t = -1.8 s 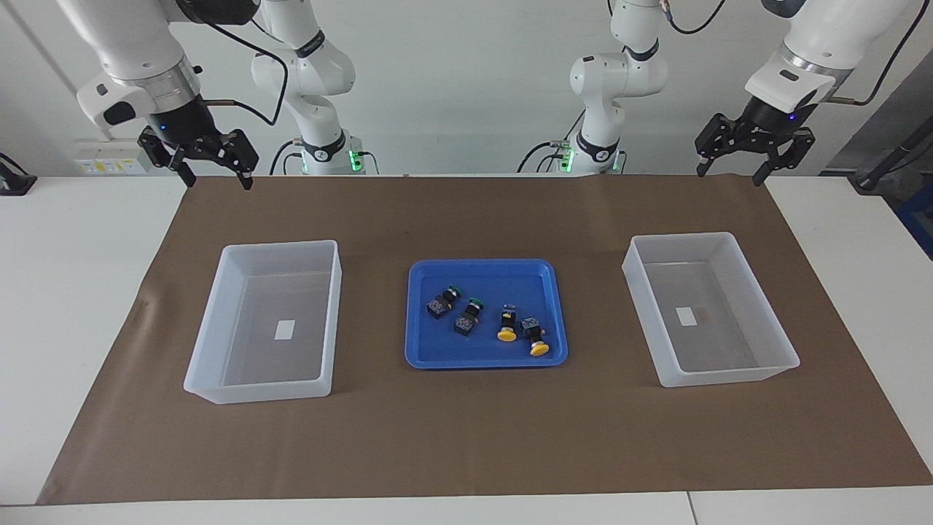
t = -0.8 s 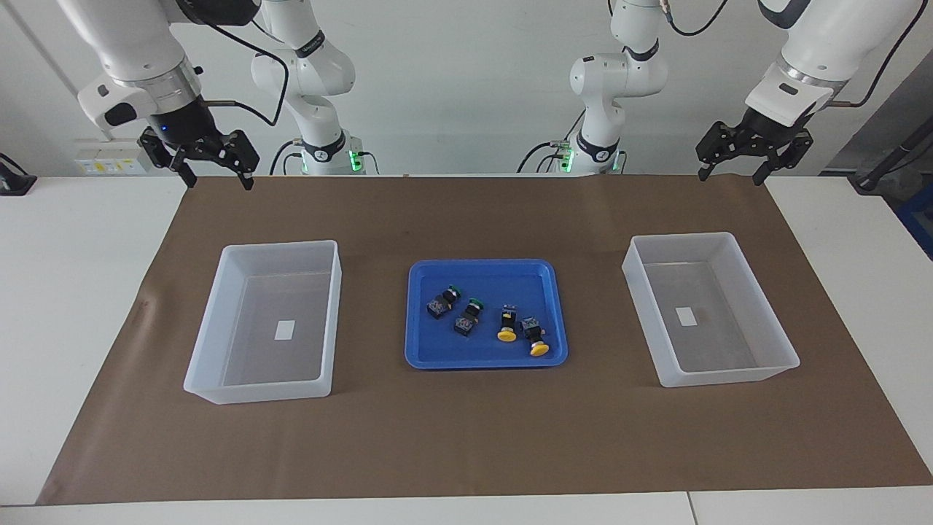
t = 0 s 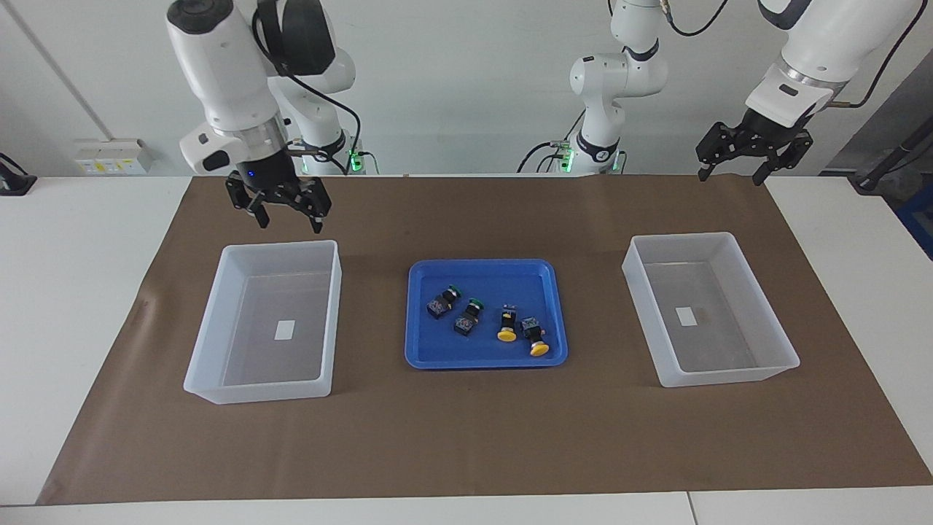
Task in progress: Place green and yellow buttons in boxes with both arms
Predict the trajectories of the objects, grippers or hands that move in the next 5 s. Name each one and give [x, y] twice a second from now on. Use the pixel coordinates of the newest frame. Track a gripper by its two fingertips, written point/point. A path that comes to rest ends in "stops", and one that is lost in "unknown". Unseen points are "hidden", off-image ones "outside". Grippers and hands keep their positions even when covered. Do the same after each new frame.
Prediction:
green button: [443, 302] [443, 302] [443, 302] [443, 302] [437, 300] [379, 289] [278, 287] [264, 318] [274, 328] stops
robot's left gripper: [705, 175]/[756, 179] [703, 175]/[755, 179] [703, 175]/[754, 179] [703, 175]/[754, 179] [703, 175]/[754, 179] [703, 175]/[754, 179] [692, 186]/[744, 191] [649, 231]/[701, 238] [579, 298]/[626, 305] [536, 321]/[579, 326] [526, 337]/[551, 340]
robot's right gripper: [356, 273]/[398, 284] [421, 287]/[452, 308] [430, 296]/[457, 320] [430, 299]/[451, 319] [433, 305]/[444, 315] [370, 271]/[385, 281] [264, 291]/[285, 293] [257, 330]/[277, 324] [266, 339]/[287, 331] [238, 332]/[282, 318] [285, 303]/[330, 299]

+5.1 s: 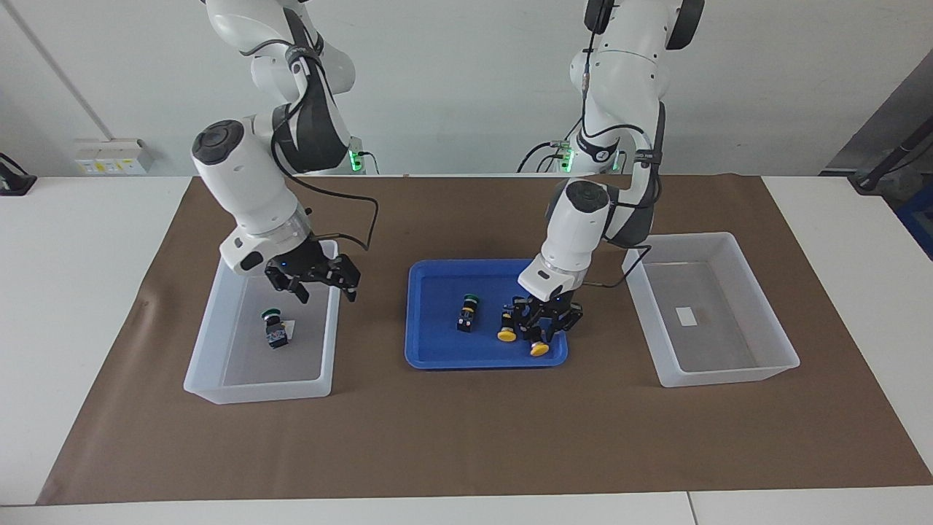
green button: [468, 314] [468, 314] [468, 314] [468, 314] [464, 314] [404, 314] [333, 309] [292, 307] [298, 305] stops
yellow button: [535, 337] [535, 335] [535, 332] [585, 312] [624, 305] [693, 312] [694, 318] [694, 334] [688, 350] stops
robot's left gripper: [527, 338]/[550, 340] [526, 338]/[545, 339] [524, 336]/[542, 337] [567, 315]/[586, 314] [643, 308]/[663, 308] [686, 315]/[705, 315] [687, 325]/[705, 327] [685, 345]/[702, 347] [687, 338]/[729, 343] [637, 314]/[680, 322] [535, 300]/[576, 306]
robot's right gripper: [305, 301]/[349, 299] [392, 311]/[433, 311] [437, 317]/[477, 314] [444, 317]/[482, 312] [457, 320]/[471, 319] [391, 310]/[406, 310] [294, 310]/[311, 306] [285, 305]/[300, 298] [285, 310]/[306, 301] [243, 301]/[290, 288] [230, 257]/[278, 261]

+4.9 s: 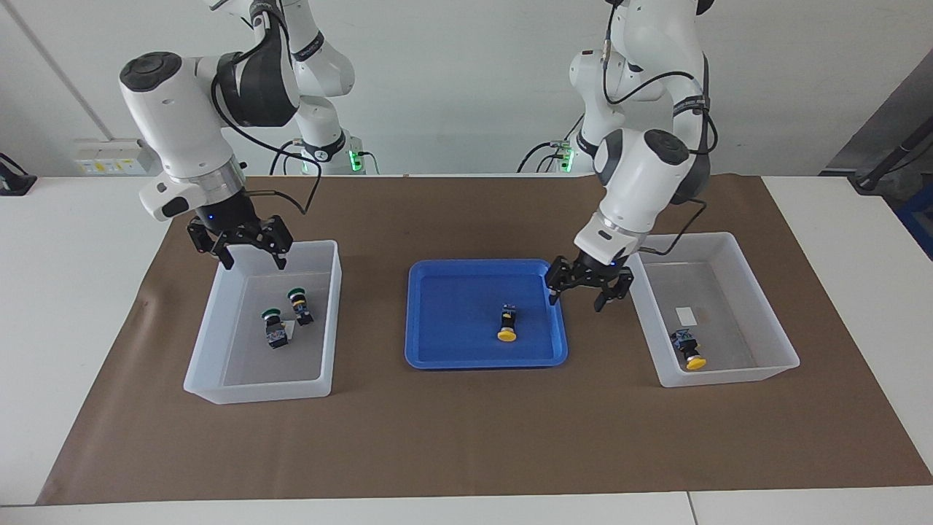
yellow button: [507, 324] [507, 324] [507, 324] [515, 327] [590, 324] [711, 323] [726, 340] [719, 350] stops
robot's left gripper: [554, 302]/[595, 308] [487, 309]/[525, 314] [490, 315]/[517, 318] [520, 322]/[533, 323] [624, 306]/[638, 306] [708, 311]/[723, 311] [717, 332]/[731, 332] [710, 344]/[725, 343] [703, 336]/[744, 335] [683, 289]/[730, 296] [701, 244]/[751, 252]
robot's right gripper: [232, 265]/[281, 266] [207, 213]/[255, 221] [182, 195]/[234, 203] stops

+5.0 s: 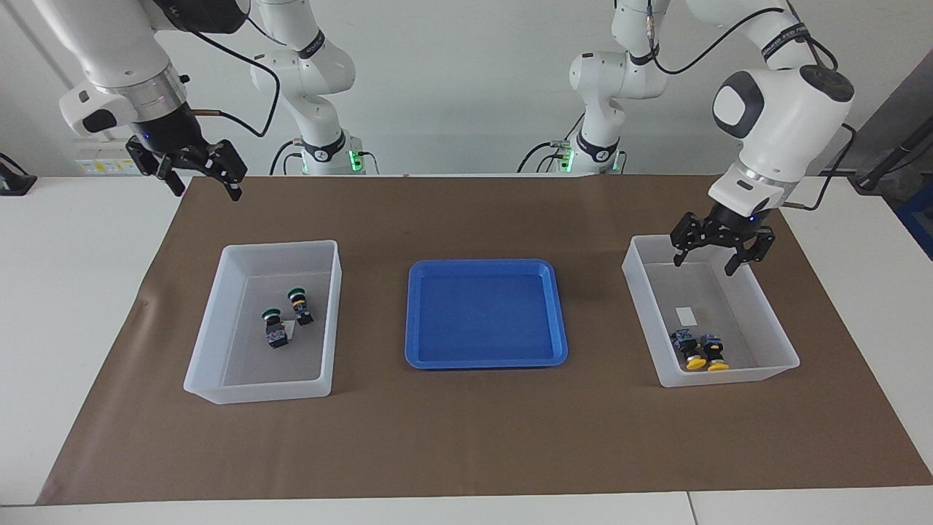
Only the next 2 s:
robot's left gripper: [699, 246]/[749, 254] [721, 212]/[775, 219] [717, 192]/[771, 199] [702, 170]/[754, 176] [698, 171]/[749, 177]

